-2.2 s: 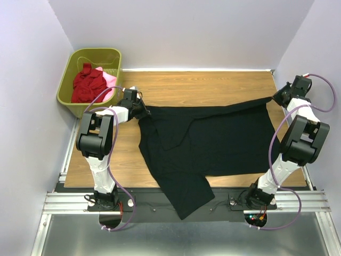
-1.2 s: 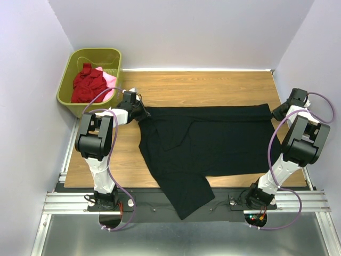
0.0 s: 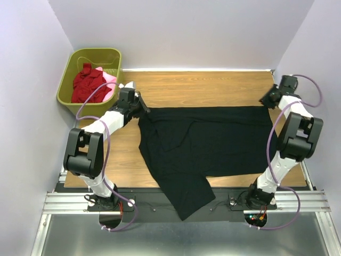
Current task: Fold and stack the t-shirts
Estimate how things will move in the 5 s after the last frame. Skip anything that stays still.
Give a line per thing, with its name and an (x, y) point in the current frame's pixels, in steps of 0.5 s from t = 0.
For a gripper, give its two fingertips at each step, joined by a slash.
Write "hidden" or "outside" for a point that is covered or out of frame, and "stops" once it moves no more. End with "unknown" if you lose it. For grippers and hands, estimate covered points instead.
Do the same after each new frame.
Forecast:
robot's left gripper: (147, 111)/(149, 110) (153, 110)/(154, 110) (150, 101)/(155, 100) (175, 122)/(183, 124) (182, 137)/(188, 141) (183, 137)/(186, 139) (184, 137)/(184, 137) (189, 139)/(189, 139) (183, 131)/(183, 131) (172, 118)/(173, 118) (170, 112)/(176, 116)
robot's right gripper: (260, 101)/(261, 102) (256, 104)/(257, 105) (250, 99)/(253, 101) (219, 108)/(229, 113) (221, 119)/(233, 126) (221, 121)/(233, 128) (221, 121)/(233, 128) (221, 121)/(232, 128) (219, 123)/(230, 130) (215, 125)/(226, 131) (211, 126)/(222, 131)

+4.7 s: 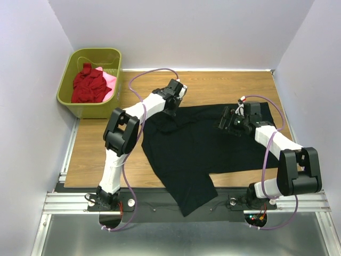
robot's left gripper: (169, 113)/(172, 114) (180, 116)/(186, 121) (179, 120)/(183, 125) (181, 123)/(181, 123) (188, 128)/(188, 128) (196, 141)/(204, 145) (168, 134)/(177, 135) (165, 137)/(174, 137) (166, 141)/(173, 140) (169, 142)/(172, 142) (173, 142)/(173, 142)
robot's right gripper: (212, 125)/(223, 131) (211, 126)/(222, 131) (212, 126)/(223, 131) (212, 126)/(223, 131) (214, 123)/(225, 128) (217, 121)/(230, 126) (207, 127)/(216, 130) (197, 133)/(202, 134) (196, 136)/(200, 137) stops

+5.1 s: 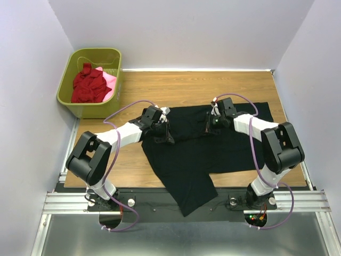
black t-shirt: (210, 146) (210, 147) (210, 147) (210, 147) (210, 146) (209, 142) (207, 137) (207, 137) (206, 136) (202, 135) (198, 134)
robot's left gripper: (174, 142)/(174, 142) (178, 148)/(178, 148) (174, 153)/(179, 152) (150, 123)/(158, 120) (148, 117)/(155, 116) (152, 114)/(152, 114) (148, 103)/(151, 102) (149, 96)/(159, 95) (158, 110)/(165, 110) (152, 109)/(158, 109) (148, 107)/(158, 107)
robot's right gripper: (199, 134)/(199, 134) (204, 133)/(204, 133) (205, 140)/(207, 140) (236, 111)/(244, 115) (255, 110)/(262, 115) (262, 112)/(268, 117) (266, 111)/(272, 115) (253, 99)/(259, 103) (249, 97)/(251, 99) (253, 96)/(255, 98) (252, 93)/(255, 95)

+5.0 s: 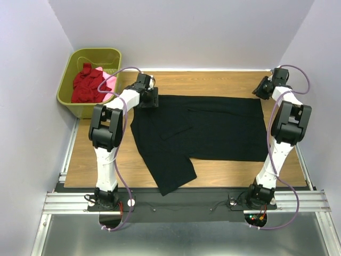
robot's left gripper: (148, 107)/(158, 107) (174, 106)/(182, 109) (173, 120)/(179, 122) (169, 126)/(175, 128) (145, 102)/(151, 102) (147, 102)/(151, 102) (146, 97)/(150, 96) (144, 94)/(153, 92) (132, 130)/(147, 127) (137, 147)/(145, 146) (146, 146)/(151, 145)
robot's right gripper: (252, 93)/(255, 95) (217, 94)/(219, 95) (200, 106)/(201, 106) (202, 109)/(203, 110) (244, 101)/(246, 102) (250, 103)/(252, 104) (254, 96)/(256, 97) (252, 94)/(260, 100) (254, 102)/(266, 113) (250, 115)/(261, 126) (250, 116)/(261, 127)

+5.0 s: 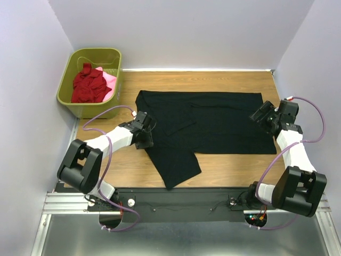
black t-shirt: (200, 129) (200, 129) (200, 129) (200, 129) (200, 129) (200, 129) (200, 129) (198, 126) (197, 122) (196, 120) (196, 119)
robot's left gripper: (146, 147)/(151, 146) (145, 148)/(150, 147) (148, 148)/(148, 148) (149, 148)/(149, 148) (149, 148)/(149, 148) (149, 148)/(149, 148) (148, 148)/(148, 148) (144, 137)/(144, 137) (141, 132)/(141, 132) (142, 128)/(142, 128) (141, 127)/(141, 127)
robot's right gripper: (250, 116)/(261, 127) (251, 120)/(263, 130) (260, 138)/(270, 147) (266, 144)/(275, 153) (269, 149)/(276, 157) (271, 150)/(275, 154) (271, 149)/(271, 149) (272, 140)/(272, 140) (272, 130)/(272, 130) (268, 127)/(268, 127) (264, 128)/(264, 128)

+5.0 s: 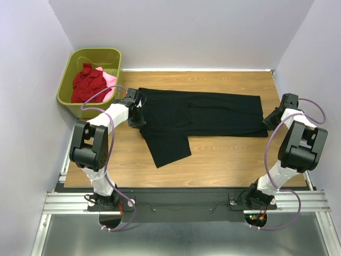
robot's left gripper: (141, 127)/(141, 127) (133, 126)/(147, 123) (140, 132)/(155, 130) (149, 156)/(161, 155) (156, 158)/(160, 158) (158, 156)/(158, 156) (159, 126)/(159, 126) (160, 106)/(160, 106) (160, 104)/(160, 104) (152, 102)/(163, 103) (134, 107)/(145, 106)
robot's right gripper: (264, 128)/(264, 128) (258, 123)/(266, 130) (226, 112)/(238, 117) (187, 148)/(195, 148) (183, 155)/(189, 154) (186, 151)/(186, 151) (187, 123)/(187, 123) (188, 109)/(188, 109) (191, 106)/(191, 106) (192, 107)/(198, 107) (200, 105)/(211, 105)

